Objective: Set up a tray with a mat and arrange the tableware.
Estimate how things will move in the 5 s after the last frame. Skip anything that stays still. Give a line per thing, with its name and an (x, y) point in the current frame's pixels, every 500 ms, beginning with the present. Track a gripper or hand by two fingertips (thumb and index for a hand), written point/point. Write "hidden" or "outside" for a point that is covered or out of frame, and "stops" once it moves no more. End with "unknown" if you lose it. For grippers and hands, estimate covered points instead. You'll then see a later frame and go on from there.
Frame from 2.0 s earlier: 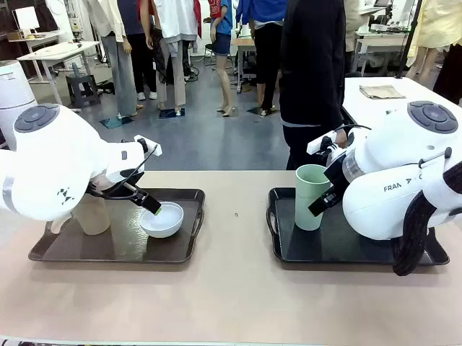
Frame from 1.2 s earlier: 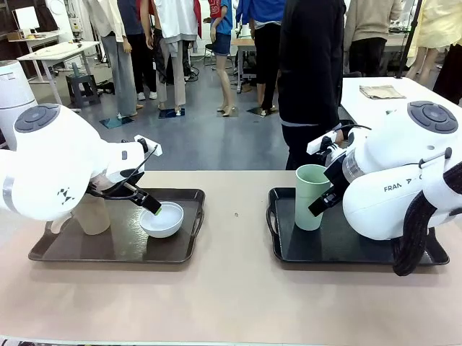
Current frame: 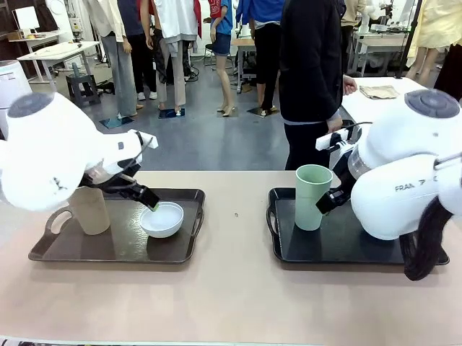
light teal cloth mat: hidden hidden hidden (402, 118) (430, 88) (385, 64) (320, 62) (243, 65) (201, 77) (167, 94) (141, 108)
hand on the left: (341, 128)/(336, 136) (363, 103)/(354, 112) outside (430, 120)/(425, 129) (435, 86)/(439, 95) (380, 72)/(379, 78) (308, 64)/(306, 72) (238, 57)/(234, 67) (199, 66)/(194, 75) (161, 86)/(157, 97) (131, 104)/(128, 115)
hand on the right: (355, 86)/(354, 92) (378, 74)/(381, 86) (417, 84)/(422, 93) outside (421, 71)/(430, 76) (391, 42)/(398, 49) (330, 39)/(329, 50) (248, 47)/(243, 57) (205, 60)/(202, 70) (172, 77)/(170, 87) (148, 92)/(149, 101)
robot's left gripper: (154, 208)/(129, 195) (130, 228)/(97, 219) (133, 213)/(101, 206) (134, 159)/(122, 175) (134, 160)/(138, 186) (126, 141)/(131, 168) stops
robot's right gripper: (350, 197)/(322, 212) (383, 215)/(343, 225) (365, 214)/(329, 219) (392, 202)/(389, 173) (422, 187)/(438, 142) (426, 183)/(446, 136) stops

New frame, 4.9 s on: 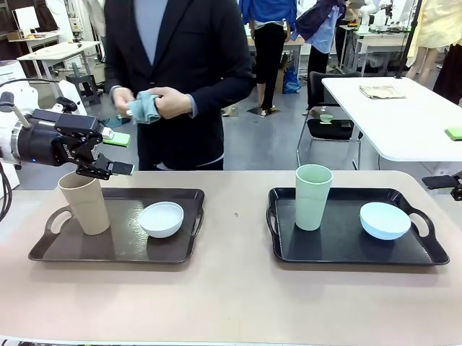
light teal cloth mat: (144, 107) (130, 112) (116, 117) (111, 112) (113, 108) (120, 105) (118, 107) (116, 113) (113, 107) (100, 102) (98, 100)
hand on the left: (134, 102)/(131, 114) (119, 108)/(115, 117) (103, 114)/(99, 120) (91, 105)/(88, 111) (93, 89)/(89, 95) (109, 72)/(105, 79) (115, 67)/(109, 74) (114, 71)/(107, 78) (93, 70)/(88, 75) (53, 62)/(45, 64) (41, 51)/(32, 51)
hand on the right: (151, 91)/(152, 100) (135, 95)/(138, 104) (119, 99)/(125, 107) (122, 91)/(129, 100) (129, 91)/(133, 101) (119, 69)/(119, 86) (115, 66)/(112, 80) (115, 71)/(113, 81) (122, 70)/(123, 80) (136, 78)/(138, 87) (145, 91)/(148, 99)
robot's left gripper: (128, 143)/(132, 170) (129, 142)/(133, 169) (129, 142)/(133, 169) (129, 142)/(133, 169) (119, 125)/(128, 150) (47, 99)/(74, 109) (23, 87)/(46, 91) (61, 117)/(73, 100) (34, 147)/(58, 128) (45, 142)/(66, 122) (6, 158)/(41, 144)
robot's right gripper: (426, 184)/(446, 138) (426, 184)/(446, 138) (426, 184)/(446, 138) (426, 184)/(446, 138) (416, 168)/(434, 120) (319, 76)/(300, 21) (274, 75)/(242, 27) (244, 113)/(208, 80) (215, 134)/(180, 106) (211, 144)/(177, 119) (200, 179)/(160, 169)

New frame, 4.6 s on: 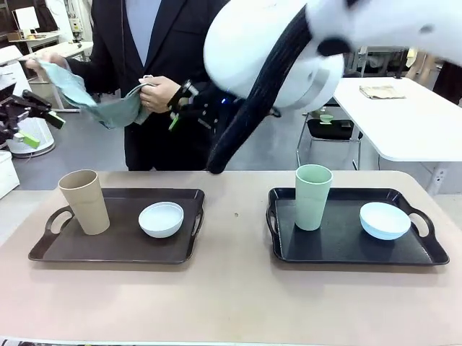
light teal cloth mat: (97, 101) (98, 100) (99, 99) (107, 111) (116, 116) (116, 109) (103, 102) (90, 94) (85, 94) (93, 103) (101, 112)
hand on the left: (45, 61)/(36, 61) (40, 49)/(31, 49) (35, 37)/(25, 36) (77, 44)/(74, 40) (102, 52)/(102, 46) (90, 52)/(88, 46) (61, 38)/(56, 34) (32, 24)/(24, 22) (25, 22)/(17, 20) (50, 36)/(49, 32) (76, 51)/(80, 45)
hand on the right: (139, 80)/(142, 89) (147, 93)/(149, 102) (154, 107)/(157, 115) (123, 69)/(123, 77) (104, 48)/(104, 57) (108, 52)/(109, 60) (121, 53)/(123, 61) (134, 53)/(136, 62) (132, 51)/(134, 60) (107, 45)/(108, 55) (82, 38)/(82, 50)
robot's left gripper: (38, 145)/(62, 127) (8, 163)/(42, 149) (31, 175)/(56, 156) (32, 177)/(58, 158) (47, 188)/(67, 170) (57, 199)/(77, 182) (62, 205)/(83, 189) (66, 208)/(87, 192) (74, 213)/(96, 197) (86, 212)/(92, 207) (81, 213)/(94, 203)
robot's right gripper: (207, 153)/(172, 130) (198, 183)/(158, 175) (193, 182)/(152, 175) (200, 190)/(162, 186) (197, 189)/(161, 190) (194, 202)/(159, 201) (194, 210)/(161, 209) (198, 213)/(165, 213) (196, 218)/(164, 217) (181, 224)/(178, 224) (181, 223)/(174, 222)

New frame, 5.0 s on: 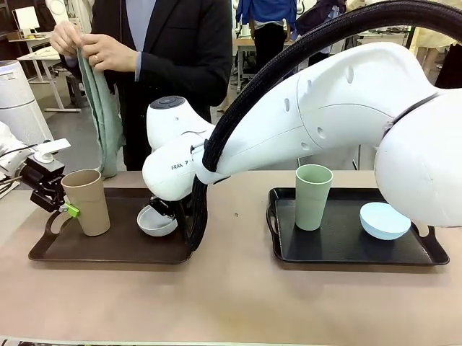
beige cup: (87, 203) (80, 189) (74, 176) (60, 149) (55, 142) stops
white bowl: (158, 219) (152, 205) (147, 191) (141, 161) (142, 160) (138, 156) stops
light teal cloth mat: (101, 112) (108, 104) (114, 97) (109, 102) (123, 167) (122, 204) (115, 207) (115, 219) (115, 231) (115, 240) (115, 240)
hand on the left: (76, 51)/(80, 45) (68, 53)/(70, 47) (60, 54)/(60, 48) (45, 55)/(45, 49) outside (36, 217)/(32, 223) (24, 214)/(26, 221) (29, 202)/(29, 211) (35, 190)/(32, 201) (56, 172)/(54, 183) (110, 156)/(109, 163)
hand on the right: (82, 38)/(82, 50) (114, 32)/(116, 43) (147, 26)/(149, 35) outside (193, 172)/(194, 180) (187, 226)/(185, 234) (184, 219)/(185, 228) (201, 202)/(202, 211) (218, 185)/(219, 195) (226, 169)/(226, 179) (207, 161)/(208, 169)
robot's left gripper: (81, 213)/(94, 203) (80, 214)/(96, 202) (73, 204)/(93, 191) (49, 162)/(74, 145) stops
robot's right gripper: (181, 223)/(174, 222) (177, 218)/(174, 218) (174, 211)/(172, 211) (165, 160)/(162, 160) (168, 162)/(164, 162) (165, 159)/(161, 158) stops

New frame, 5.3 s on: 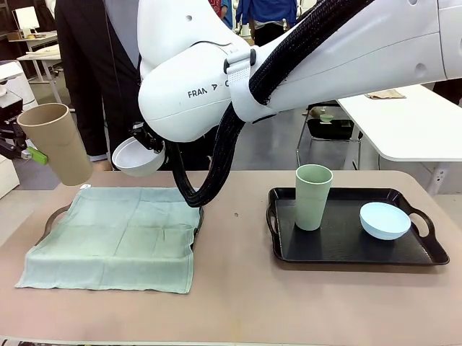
beige cup: (56, 144) (56, 144) (66, 164) (71, 174) (79, 195) (81, 202) (82, 207) (78, 208) stops
white bowl: (139, 156) (139, 156) (138, 180) (139, 192) (143, 212) (147, 217) (149, 221) stops
hand on the left: (110, 167)/(107, 174) (115, 169)/(110, 175) (136, 163)/(132, 172) (136, 169)/(132, 177) outside outside outside outside outside outside outside
hand on the right: outside (230, 167)/(232, 174) (235, 166)/(239, 175) (235, 165)/(240, 173) outside outside outside (296, 155)/(289, 160) (325, 139)/(318, 144) outside outside
robot's left gripper: (47, 161)/(73, 143) (47, 161)/(73, 143) (56, 180)/(80, 163) (61, 190)/(85, 172) (69, 208)/(90, 192) (71, 214)/(92, 196) (67, 217)/(93, 197) (60, 217)/(86, 199) (32, 205)/(57, 188) (22, 151)/(33, 133) (63, 144)/(54, 133)
robot's right gripper: (165, 159)/(162, 159) (165, 159)/(162, 159) (163, 183)/(160, 182) (161, 197)/(158, 196) (164, 216)/(162, 215) (169, 223)/(164, 223) (175, 227)/(160, 224) (182, 225)/(150, 222) (181, 211)/(147, 210) (207, 199)/(169, 200) (232, 190)/(191, 192)

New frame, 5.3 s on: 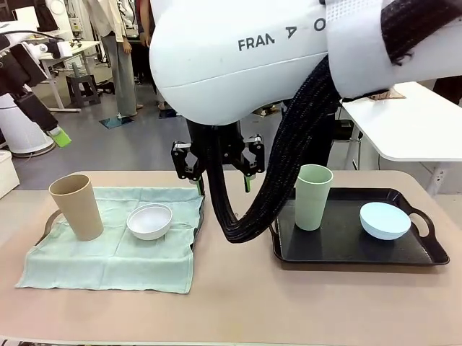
beige cloth mat: (382, 92) (380, 91) hidden hidden hidden (294, 84) (302, 91) (316, 99) (326, 103) (340, 108) (352, 112)
hand on the left: outside outside outside outside outside (284, 76)/(279, 81) (293, 81)/(286, 87) (306, 88)/(299, 96) (315, 89)/(310, 99) (327, 93)/(321, 105) (339, 99)/(330, 110)
hand on the right: (375, 94)/(385, 97) (373, 93)/(380, 96) outside outside outside (313, 74)/(317, 81) (321, 78)/(324, 89) (334, 83)/(335, 99) (347, 85)/(346, 96) (364, 89)/(360, 97) (380, 94)/(374, 99)
robot's left gripper: (66, 144)/(56, 134) (61, 144)/(53, 134) (63, 144)/(54, 134) (94, 142)/(76, 149) (95, 142)/(78, 150) (99, 157)/(82, 164) (90, 149)/(76, 156) (99, 140)/(87, 154) (94, 102)/(91, 134) stops
robot's right gripper: (245, 189)/(203, 191) (240, 191)/(198, 193) (237, 190)/(196, 191) (284, 178)/(250, 148) (297, 178)/(264, 147) (380, 123)/(347, 88) (447, 141)/(407, 111) (431, 132)/(412, 92) outside outside outside

